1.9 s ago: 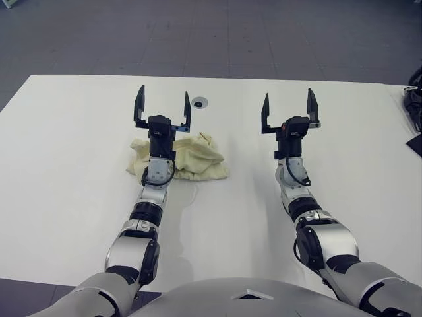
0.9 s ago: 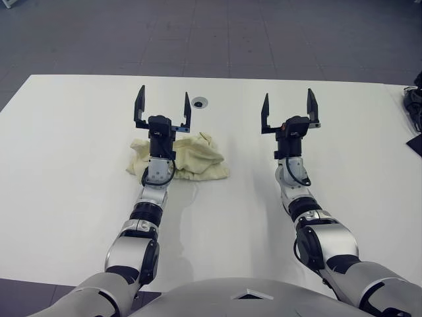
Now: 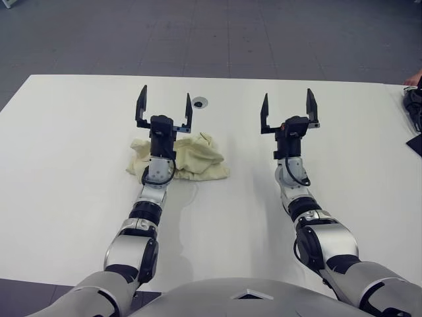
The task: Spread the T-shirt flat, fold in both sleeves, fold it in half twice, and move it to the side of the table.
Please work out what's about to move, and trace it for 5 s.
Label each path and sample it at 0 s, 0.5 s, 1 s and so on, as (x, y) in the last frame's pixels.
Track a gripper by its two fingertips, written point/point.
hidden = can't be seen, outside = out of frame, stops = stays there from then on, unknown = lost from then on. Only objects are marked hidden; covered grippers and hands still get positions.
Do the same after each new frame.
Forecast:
pale yellow T-shirt: (179, 159) (179, 159) (181, 160) (198, 168) (230, 186) (241, 204) (238, 211) (230, 210) (228, 210) (228, 210) (235, 186)
left gripper: (146, 85)/(188, 92) (154, 75)/(177, 116) (171, 111)/(176, 143) (197, 139)/(189, 165) (232, 155)/(221, 180) (240, 168)/(231, 197) (231, 172)/(226, 204) (224, 153)/(226, 193) (207, 127)/(218, 170) (202, 125)/(212, 166) (127, 22)/(177, 73)
right gripper: (266, 92)/(309, 89) (263, 91)/(305, 87) (266, 90)/(308, 87) (283, 75)/(332, 69) (312, 56)/(373, 38) (277, 119)/(312, 83) (263, 178)/(276, 140) (259, 200)/(262, 171) (251, 195)/(253, 183) (249, 190)/(251, 186) (264, 122)/(262, 117)

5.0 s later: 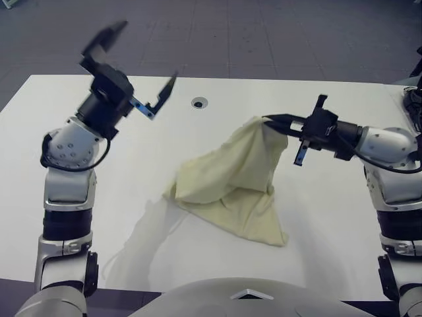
pale yellow T-shirt: (235, 186) (228, 199) (228, 203) (229, 203) (229, 204) (229, 204) (228, 200) (243, 124) (252, 41) (242, 108) (232, 169)
left gripper: (127, 22)/(177, 73) (138, 23)/(184, 72) (182, 85)/(202, 132) (209, 142)/(206, 180) (218, 163)/(212, 187) (218, 177)/(215, 186) (214, 176)/(211, 180) (204, 51)/(204, 58) outside (212, 164)/(208, 170) (201, 215)/(197, 220)
right gripper: (264, 122)/(262, 117) (249, 224)/(245, 219) (254, 250)/(249, 245) (257, 250)/(252, 246) (256, 250)/(251, 246) (254, 249)/(250, 245) (253, 232)/(249, 229) (295, 47)/(294, 40) outside (274, 138)/(271, 133) (271, 207)/(267, 202)

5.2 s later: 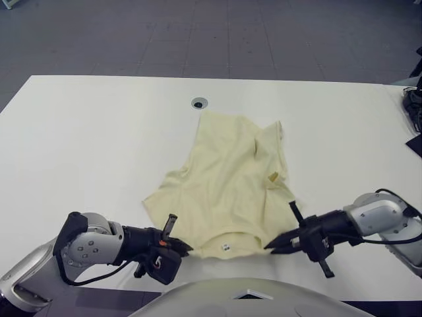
pale yellow T-shirt: (228, 192) (226, 206) (226, 207) (227, 208) (227, 210) (227, 213) (227, 214) (227, 214) (226, 215) (223, 216) (226, 214)
left gripper: (193, 249)/(189, 254) (195, 269)/(191, 275) (201, 214)/(195, 233) (206, 160)/(200, 191) (205, 154)/(198, 187) (203, 160)/(195, 193) (202, 151)/(195, 184) (205, 119)/(200, 153) (202, 116)/(200, 147) (204, 116)/(203, 148) (202, 114)/(204, 145)
right gripper: (270, 253)/(264, 248) (271, 270)/(264, 257) (279, 243)/(271, 219) (286, 216)/(278, 182) (279, 199)/(273, 163) (269, 184)/(266, 148) (259, 172)/(257, 137) (251, 162)/(247, 132) (260, 179)/(252, 147) (267, 191)/(258, 158) (266, 171)/(264, 138)

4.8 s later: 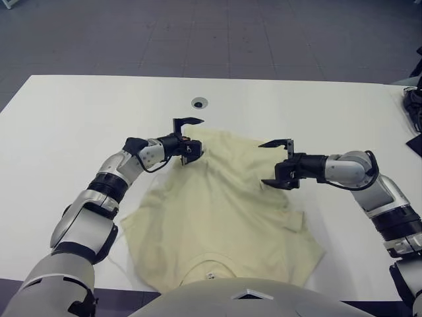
pale yellow T-shirt: (222, 218) (232, 208) (241, 199) (241, 199) (242, 199) (245, 203) stops
left gripper: (204, 121)/(204, 152) (198, 103)/(204, 136) (192, 96)/(204, 130) (191, 130)/(199, 164) (190, 163)/(195, 198) (189, 179)/(195, 211) (158, 180)/(176, 194) (126, 181)/(157, 178) (131, 210)/(159, 199) (142, 215)/(160, 206) (149, 210)/(154, 208)
right gripper: (261, 180)/(258, 147) (274, 158)/(273, 125) (283, 136)/(288, 103) (282, 117)/(301, 83) (280, 97)/(315, 62) (285, 85)/(325, 48) (288, 86)/(331, 50) (292, 87)/(336, 52) (294, 85)/(339, 49) (294, 84)/(339, 48) (292, 89)/(336, 55)

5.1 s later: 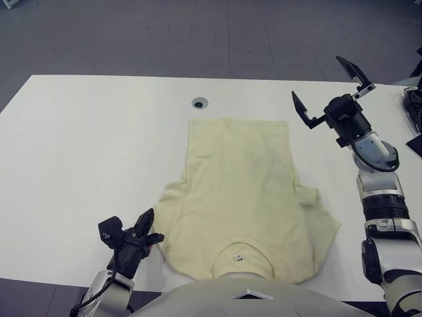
left gripper: (150, 209)/(153, 208) (150, 203)/(153, 203) (177, 190)/(179, 192) (214, 217)/(215, 219) (184, 177)/(198, 184) (154, 136)/(182, 148) (125, 106)/(167, 122) (115, 106)/(161, 120) (118, 111)/(164, 125) (124, 116)/(167, 130) (130, 120)/(171, 135)
right gripper: (292, 90)/(336, 56) (291, 91)/(335, 57) (292, 91)/(335, 57) (287, 94)/(329, 60) (304, 129)/(336, 99) (321, 164)/(343, 138) (336, 207)/(347, 184) (333, 228)/(339, 207) (328, 225)/(330, 213) (314, 219)/(317, 211) (300, 214)/(303, 208)

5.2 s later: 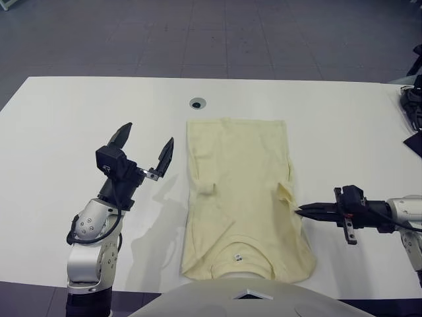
left gripper: (132, 122)/(173, 137) (136, 125)/(176, 140) (150, 154)/(172, 175) (178, 206)/(172, 235) (192, 230)/(182, 251) (193, 244)/(185, 260) (194, 253)/(187, 263) (195, 255)/(190, 262) stops
right gripper: (295, 211)/(298, 207) (279, 220)/(279, 211) (289, 226)/(289, 202) (309, 249)/(307, 209) (307, 269)/(294, 228) (296, 262)/(283, 229) (303, 274)/(290, 247) (301, 280)/(293, 263) (295, 280)/(292, 275) (297, 282)/(291, 269) (302, 283)/(291, 256)

